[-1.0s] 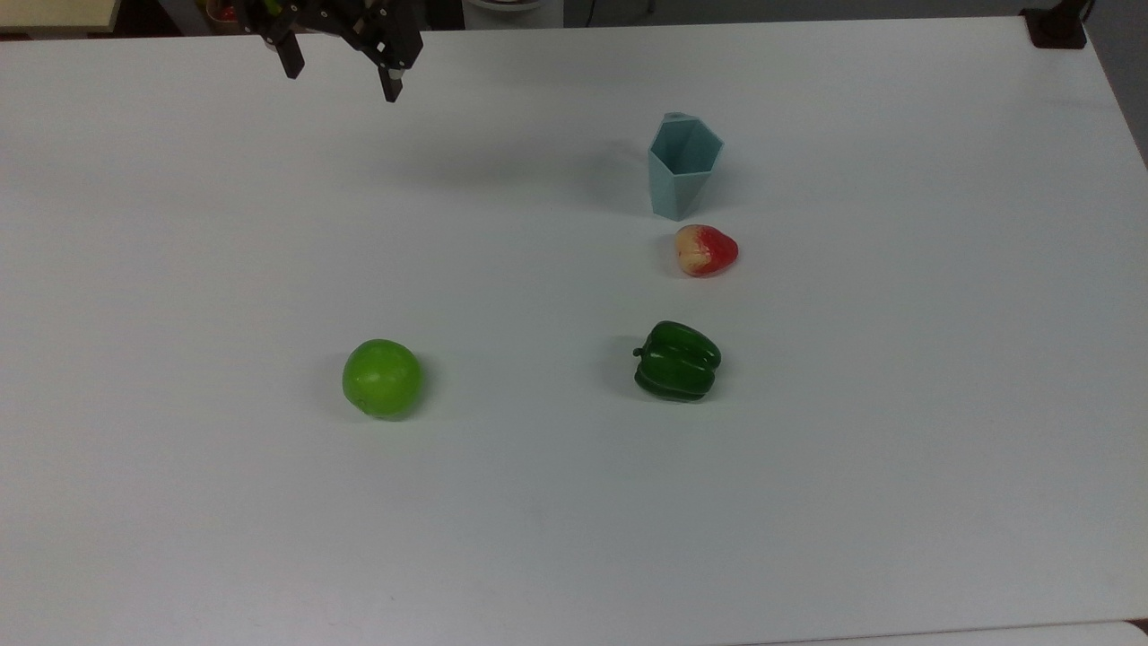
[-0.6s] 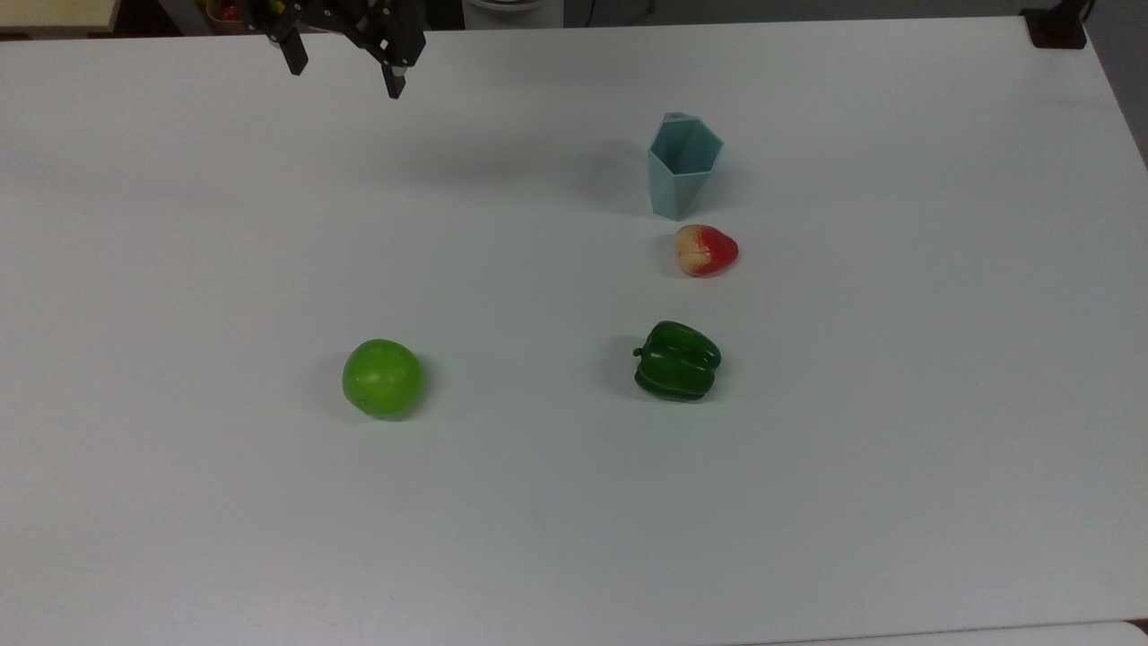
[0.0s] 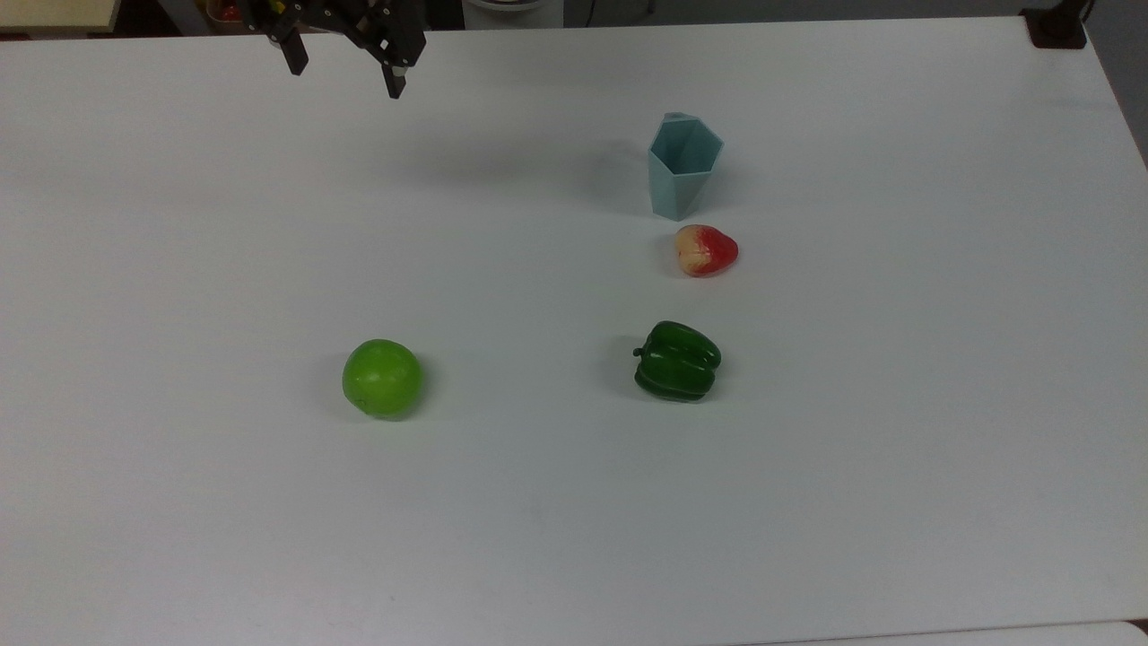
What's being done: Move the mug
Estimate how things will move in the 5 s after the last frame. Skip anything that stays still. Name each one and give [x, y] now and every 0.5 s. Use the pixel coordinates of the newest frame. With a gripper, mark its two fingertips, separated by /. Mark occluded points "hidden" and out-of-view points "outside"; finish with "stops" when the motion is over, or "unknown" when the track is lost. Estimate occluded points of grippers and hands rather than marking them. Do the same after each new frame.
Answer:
gripper: [309, 72]/[396, 93] [313, 73]/[401, 93] [354, 68]/[443, 84] [399, 70]/[488, 79] [487, 61]/[578, 59] [523, 54]/[611, 50] [536, 52]/[622, 48] [579, 30]/[660, 20] [604, 56]/[680, 46] [627, 96]/[696, 85] [639, 121]/[694, 112]

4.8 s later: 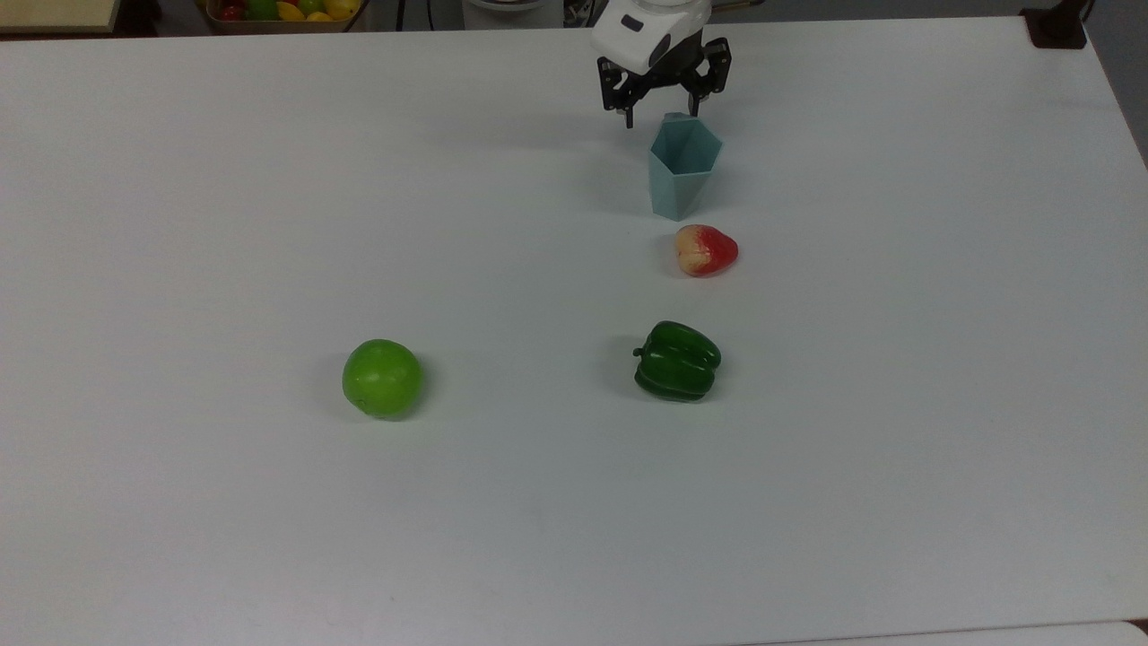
light blue faceted mug: [683, 167] [682, 167] [681, 169] [678, 178] [672, 171] [635, 147] [543, 160] [481, 196] [457, 205] stops
gripper: [633, 120]/[692, 111] [647, 123]/[688, 116] [656, 126]/[680, 122] [657, 144]/[676, 141] [660, 144]/[677, 141] [620, 93]/[639, 91] [538, 119]/[558, 119] [478, 168]/[497, 169] [463, 160]/[481, 161] [463, 157]/[485, 159] [421, 135]/[495, 141]

